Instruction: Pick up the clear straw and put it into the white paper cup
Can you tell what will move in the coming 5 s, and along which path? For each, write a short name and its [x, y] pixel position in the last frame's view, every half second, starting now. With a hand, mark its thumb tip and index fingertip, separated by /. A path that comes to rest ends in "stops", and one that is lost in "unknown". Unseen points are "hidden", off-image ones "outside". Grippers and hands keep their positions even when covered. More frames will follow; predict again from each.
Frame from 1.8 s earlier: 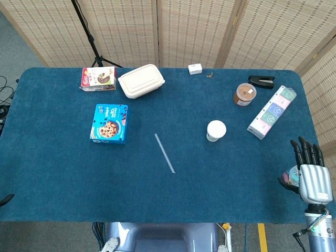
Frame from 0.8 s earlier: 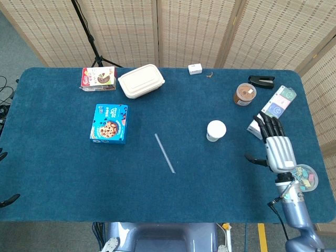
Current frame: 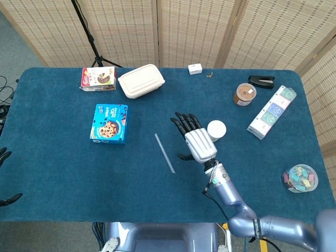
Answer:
clear straw: [165, 153] [165, 153] [165, 153] [165, 153] [166, 153] [174, 145] [179, 140] stops
left robot hand: [23, 194]/[12, 152] [24, 194]/[14, 152] [25, 193]/[16, 152] [26, 193]/[17, 152] [25, 194]/[17, 152] [26, 194]/[18, 153] [27, 195]/[19, 153] [26, 195]/[18, 153] [22, 191]/[12, 149] [21, 188]/[10, 146] [22, 188]/[10, 146]
right robot hand: [177, 155]/[171, 119] [168, 167]/[153, 135] [167, 171]/[152, 139] [164, 173]/[150, 142] [172, 169]/[159, 141] [182, 157]/[169, 128] [186, 150]/[175, 121] [180, 150]/[174, 123] [171, 148]/[171, 127] [166, 143]/[168, 126] [167, 144]/[170, 129]

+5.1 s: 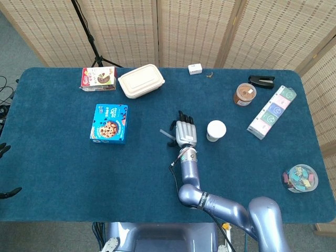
clear straw: [178, 141] [178, 141] [179, 140] [179, 137] [174, 133] [175, 123] [197, 111] [211, 113] [207, 117] [208, 118] [210, 121]
left robot hand: [22, 188]/[10, 146] [22, 188]/[10, 146] [22, 188]/[11, 146] [22, 189]/[11, 147] [22, 189]/[13, 147] [24, 190]/[15, 148] [26, 191]/[18, 149] [27, 191]/[19, 149] [26, 190]/[17, 149] [27, 191]/[19, 149] [28, 191]/[20, 149]
right robot hand: [167, 144]/[170, 130] [170, 142]/[172, 133] [171, 141]/[173, 135] [171, 139]/[172, 135] [167, 135]/[168, 131] [170, 123]/[171, 119] [193, 110]/[194, 105] [208, 111]/[210, 107] [205, 114]/[206, 110] [206, 116]/[207, 111] [208, 119]/[209, 114]

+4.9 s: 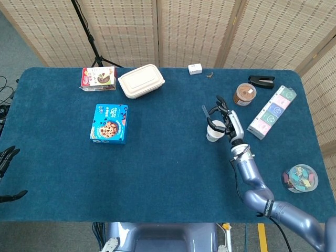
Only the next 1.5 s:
right robot hand: [208, 118]/[209, 113] [207, 122]/[208, 117] [208, 123]/[207, 114] [208, 129]/[214, 103]

